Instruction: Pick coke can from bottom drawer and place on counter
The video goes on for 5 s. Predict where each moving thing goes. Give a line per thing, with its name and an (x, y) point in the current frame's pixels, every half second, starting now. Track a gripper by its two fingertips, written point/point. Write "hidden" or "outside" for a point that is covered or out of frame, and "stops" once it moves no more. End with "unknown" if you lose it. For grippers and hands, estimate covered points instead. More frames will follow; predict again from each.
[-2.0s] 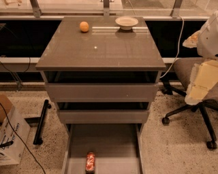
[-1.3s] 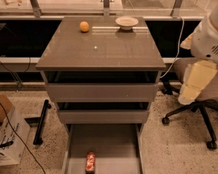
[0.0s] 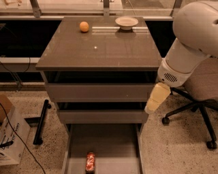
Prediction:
robot gripper with yellow fingers: (149, 112)/(169, 75) (141, 113)/(164, 81) (127, 118)/(151, 92) (111, 126)/(134, 106) (106, 129)/(128, 110) (102, 128)/(129, 114) (98, 128)/(130, 119) (97, 130)/(128, 127) (95, 133)/(126, 135) (95, 134)/(125, 137) (93, 137)/(123, 141)

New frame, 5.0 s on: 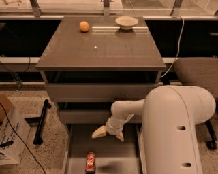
robot gripper with yellow fingers: (93, 137)/(123, 141) (90, 142)/(119, 147) (89, 147)/(117, 155) (89, 148)/(115, 157) (88, 148)/(113, 159) (85, 148)/(109, 161) (82, 149)/(104, 162) (83, 153)/(102, 164) (85, 156)/(100, 165) (88, 155)/(100, 163) (90, 154)/(101, 161)

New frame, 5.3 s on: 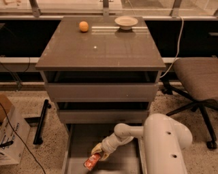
red coke can: (93, 161) (100, 157) (107, 152) (113, 147) (118, 140) (123, 132) (125, 128) (123, 123) (119, 111) (117, 97) (116, 79)
robot gripper with yellow fingers: (92, 154)/(101, 160) (99, 149)/(107, 155) (107, 145)/(112, 150) (113, 140)/(117, 143) (118, 134)/(121, 134) (123, 128)/(125, 125) (125, 125)/(127, 121) (123, 121)/(126, 115) (118, 111)/(123, 102) (115, 98)/(121, 87) (113, 80)/(121, 69)

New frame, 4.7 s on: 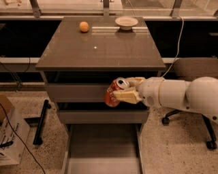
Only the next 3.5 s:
red coke can: (116, 92) (116, 73) (116, 58) (116, 46) (116, 34) (118, 35) (118, 38) (118, 42)
robot gripper with yellow fingers: (114, 94)/(121, 82) (113, 74)/(121, 62) (112, 58)/(120, 47) (111, 45)/(119, 35) (111, 32)/(118, 24) (112, 33)/(119, 26) (113, 36)/(120, 30) (112, 39)/(120, 33)

